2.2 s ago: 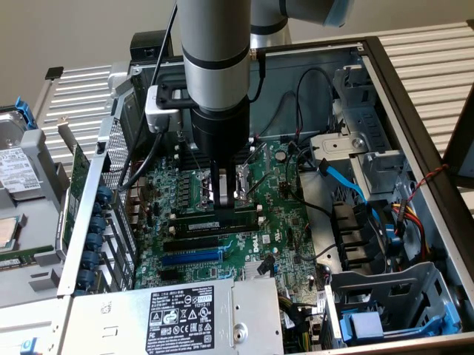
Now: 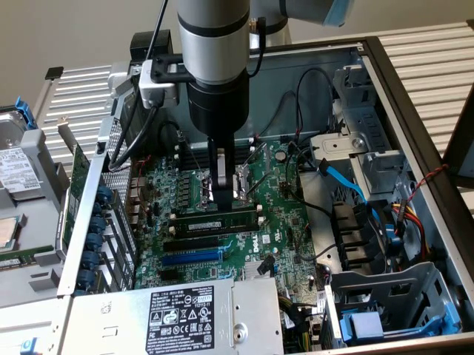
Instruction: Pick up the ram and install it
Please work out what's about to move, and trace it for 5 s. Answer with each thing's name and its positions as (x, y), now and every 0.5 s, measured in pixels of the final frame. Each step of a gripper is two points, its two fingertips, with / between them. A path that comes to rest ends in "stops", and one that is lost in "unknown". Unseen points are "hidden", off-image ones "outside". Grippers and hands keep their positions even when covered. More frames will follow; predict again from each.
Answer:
black robot gripper: (224, 210)/(223, 197) (224, 210)/(223, 197) (224, 210)/(223, 197) (224, 206)/(223, 199) (224, 203)/(224, 200) (224, 203)/(224, 200) (224, 203)/(224, 200) (224, 204)/(224, 201) (225, 206)/(224, 203) (225, 211)/(224, 208) (225, 214)/(225, 212)

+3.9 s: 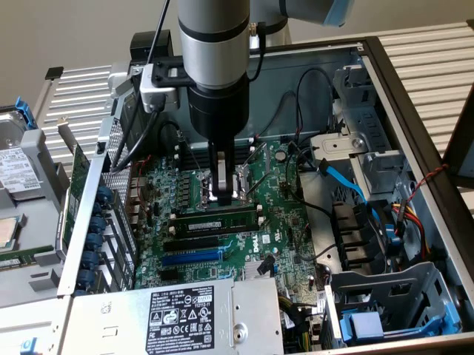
black robot gripper: (224, 206)/(224, 203) (225, 210)/(224, 207) (225, 214)/(225, 211) (226, 217)/(225, 214) (226, 220)/(225, 217) (226, 220)/(225, 217) (225, 218)/(225, 215) (225, 215)/(225, 212) (225, 212)/(225, 209) (225, 209)/(224, 206) (224, 206)/(224, 203)

